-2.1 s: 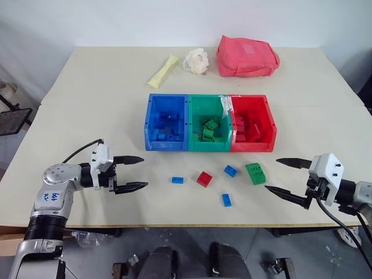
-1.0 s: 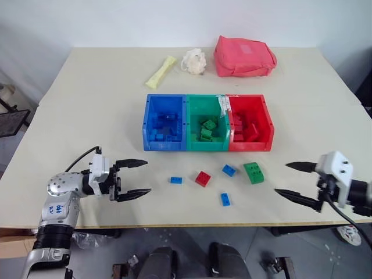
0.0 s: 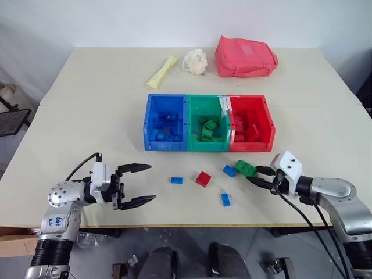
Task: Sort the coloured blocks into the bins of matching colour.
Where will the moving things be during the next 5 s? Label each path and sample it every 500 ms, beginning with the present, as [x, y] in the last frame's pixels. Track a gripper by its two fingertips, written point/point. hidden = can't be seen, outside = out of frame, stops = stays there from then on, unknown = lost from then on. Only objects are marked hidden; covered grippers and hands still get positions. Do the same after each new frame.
green block: [245, 169] [236, 137] [209, 115] [210, 117] [210, 117] [210, 117] [210, 117] [210, 117] hidden hidden [210, 117]
small blue block: [226, 200] [226, 200] [226, 200] [226, 200] [226, 200] [225, 197] [216, 178] [208, 158] [176, 130] [170, 137] [171, 138]
left gripper: [152, 166]/[156, 196] [155, 162]/[159, 190] [158, 158]/[162, 187] [156, 161]/[159, 189] [153, 167]/[155, 197] [148, 177]/[153, 208] [149, 167]/[156, 197] [149, 157]/[159, 186] [141, 139]/[158, 161] [149, 146]/[161, 170] [161, 162]/[164, 190]
right gripper: [251, 168]/[246, 177] [243, 136]/[236, 148] [228, 114]/[216, 137] [258, 164]/[253, 190] [266, 173]/[262, 202] [228, 181]/[226, 210] [216, 166]/[213, 188] [203, 151]/[200, 165] [178, 116]/[171, 133] [193, 125]/[184, 152] [236, 161]/[231, 187]

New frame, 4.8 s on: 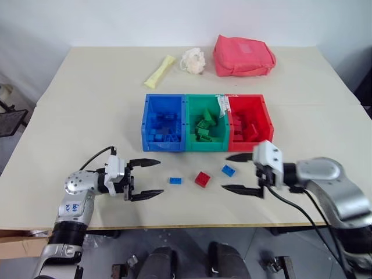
small blue block: [230, 171] [230, 171] [230, 171] [229, 168] [198, 140] [167, 122] [161, 125] [155, 127] stops
red square block: [203, 179] [203, 179] [203, 179] [203, 179] [203, 179] [203, 179] [203, 179] [203, 179] [203, 179] [200, 178] [194, 173]
left gripper: [161, 162]/[164, 190] [161, 163]/[163, 190] [162, 158]/[166, 186] [161, 155]/[167, 183] [149, 143]/[163, 166] [141, 134]/[158, 155] [146, 150]/[155, 175] [151, 166]/[152, 194] [149, 168]/[151, 197] [143, 169]/[149, 198] [144, 169]/[151, 197]
right gripper: [225, 159]/[221, 186] [259, 165]/[250, 190] [242, 166]/[233, 183] [232, 165]/[227, 173] [202, 138]/[198, 144] [179, 119]/[175, 132] [218, 146]/[213, 166] [257, 173]/[252, 199] [228, 163]/[222, 189] [206, 166]/[202, 186] [199, 167]/[196, 181]

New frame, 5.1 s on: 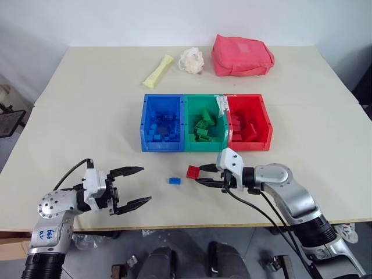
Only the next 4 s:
red square block: [193, 172] [239, 119] [244, 115] stops
small blue block: [176, 180] [176, 180] [176, 180] [176, 180] [177, 180] [178, 180] [177, 168] [174, 141] [170, 119]
left gripper: [144, 169]/[152, 197] [158, 155]/[166, 185] [167, 133]/[177, 160] [150, 165]/[158, 191] [153, 177]/[158, 200] [174, 174]/[177, 190] [180, 163]/[184, 172] [174, 131]/[183, 148] [163, 106]/[176, 128]
right gripper: [198, 167]/[195, 180] [247, 119]/[238, 128] [262, 105]/[241, 124] [260, 145]/[252, 170] [258, 160]/[254, 188] [252, 158]/[249, 188] [250, 154]/[246, 184] [251, 144]/[245, 174] [253, 137]/[246, 166]

